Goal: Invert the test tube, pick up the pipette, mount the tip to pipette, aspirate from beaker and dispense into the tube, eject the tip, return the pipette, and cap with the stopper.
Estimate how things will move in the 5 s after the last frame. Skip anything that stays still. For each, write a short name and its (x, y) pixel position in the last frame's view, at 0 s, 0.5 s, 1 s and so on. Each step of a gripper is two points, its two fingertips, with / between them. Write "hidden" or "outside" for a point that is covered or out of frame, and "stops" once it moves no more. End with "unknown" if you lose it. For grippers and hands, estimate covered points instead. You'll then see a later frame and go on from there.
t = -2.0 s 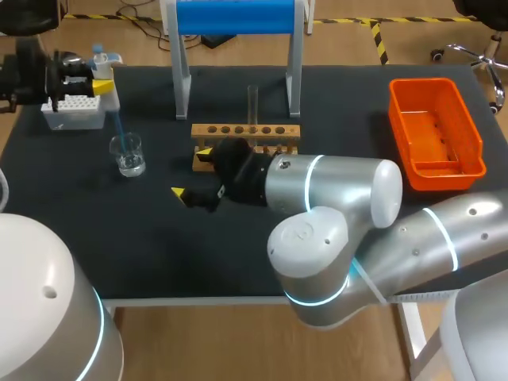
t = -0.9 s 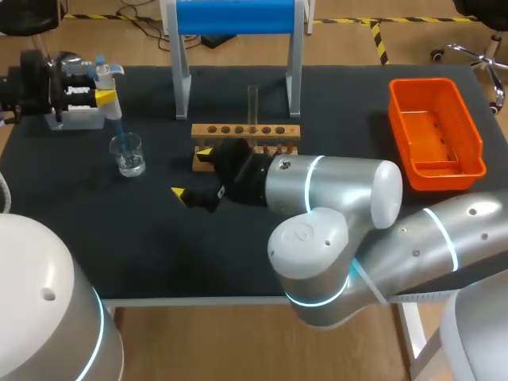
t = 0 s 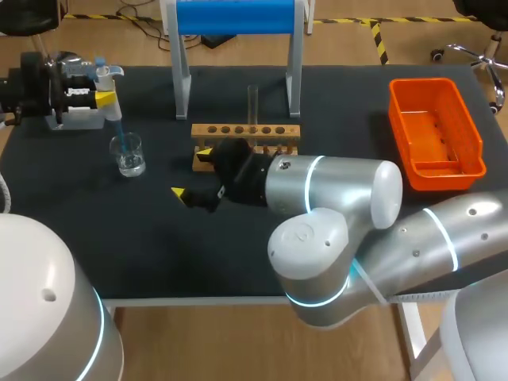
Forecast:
robot's right gripper: (173, 190)/(194, 159) (173, 179)/(196, 147) (182, 156)/(205, 122) (197, 123)/(221, 88) (194, 95)/(213, 61) (188, 88)/(196, 54) (192, 79)/(190, 45) (161, 64)/(156, 34) (131, 62)/(126, 38) (108, 56)/(106, 52) (97, 56)/(97, 56)

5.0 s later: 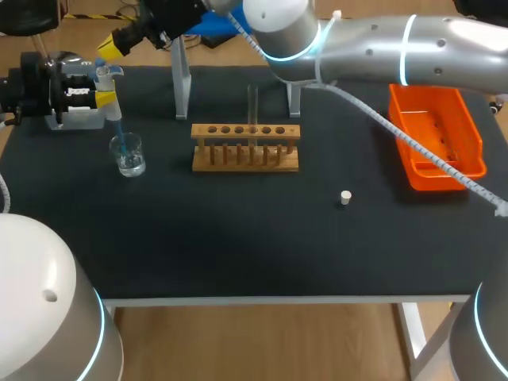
robot's right gripper: (97, 56)/(97, 56) (93, 57)/(93, 57) (92, 60)/(92, 60) (93, 61)/(93, 61) (96, 67)/(96, 67) (101, 77)/(101, 77) (99, 69)/(99, 69) (93, 60)/(93, 60) (91, 58)/(91, 58) (92, 60)/(92, 60) (95, 67)/(95, 67)

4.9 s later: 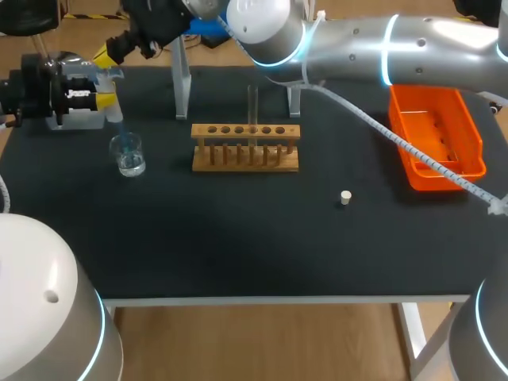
robot's right gripper: (94, 66)/(94, 66) (97, 72)/(97, 72) (92, 65)/(92, 65) (106, 47)/(103, 35) (184, 55)/(174, 24) (259, 60)/(252, 29) (286, 97)/(278, 66) (282, 112)/(274, 84) (274, 114)/(266, 86) stops

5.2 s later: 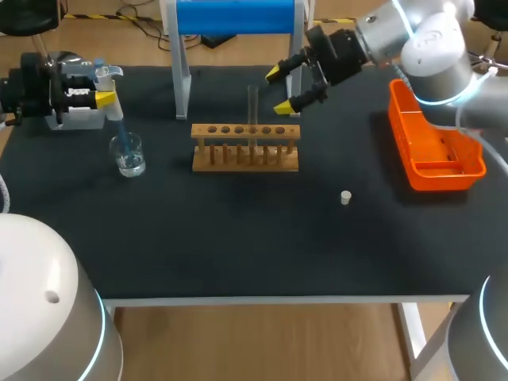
white pipette with blue tip: (110, 101) (110, 101) (110, 101) (110, 101) (110, 101) (110, 101) (109, 100) (108, 95) (116, 77) (137, 46) (158, 14)
robot's left gripper: (114, 84)/(115, 93) (114, 84)/(115, 93) (114, 84)/(115, 93) (114, 84)/(115, 93) (114, 84)/(115, 93) (114, 84)/(115, 93) (114, 84)/(115, 93) (113, 80)/(114, 88) (113, 65)/(114, 74) (120, 39)/(122, 47) outside/(166, 3)
robot's right gripper: (273, 111)/(265, 84) (266, 114)/(257, 86) (258, 118)/(250, 90) (254, 120)/(248, 92) stops

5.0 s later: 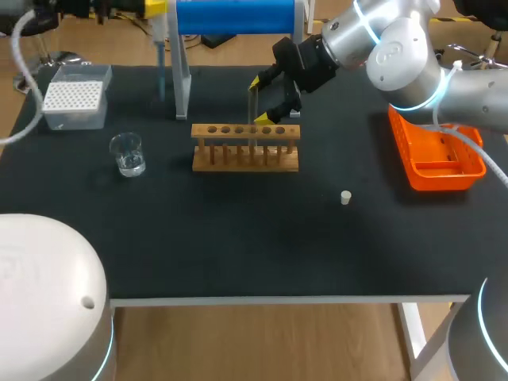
white pipette with blue tip: (158, 14) (213, 4) (229, 2) (236, 3) (243, 3) (251, 0) (254, 1) stops
robot's left gripper: outside/(166, 3) outside outside outside outside outside outside outside outside outside outside

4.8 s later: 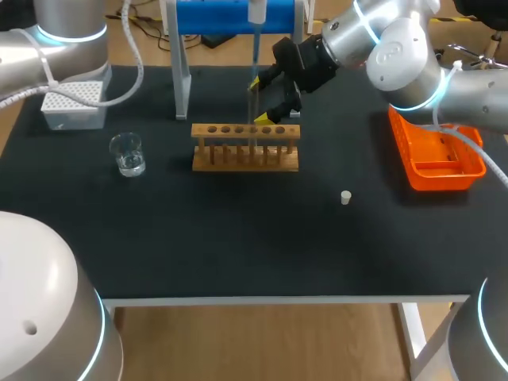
white pipette with blue tip: (257, 2) (256, 4) (256, 6) (255, 9) (253, 11) (252, 13) (252, 14) (251, 17) (250, 21) (249, 25) (249, 27)
robot's left gripper: outside outside outside outside outside/(263, 1) outside/(261, 3) outside/(261, 3) outside/(260, 7) (259, 4)/(258, 11) (258, 9)/(258, 16) (258, 10)/(258, 17)

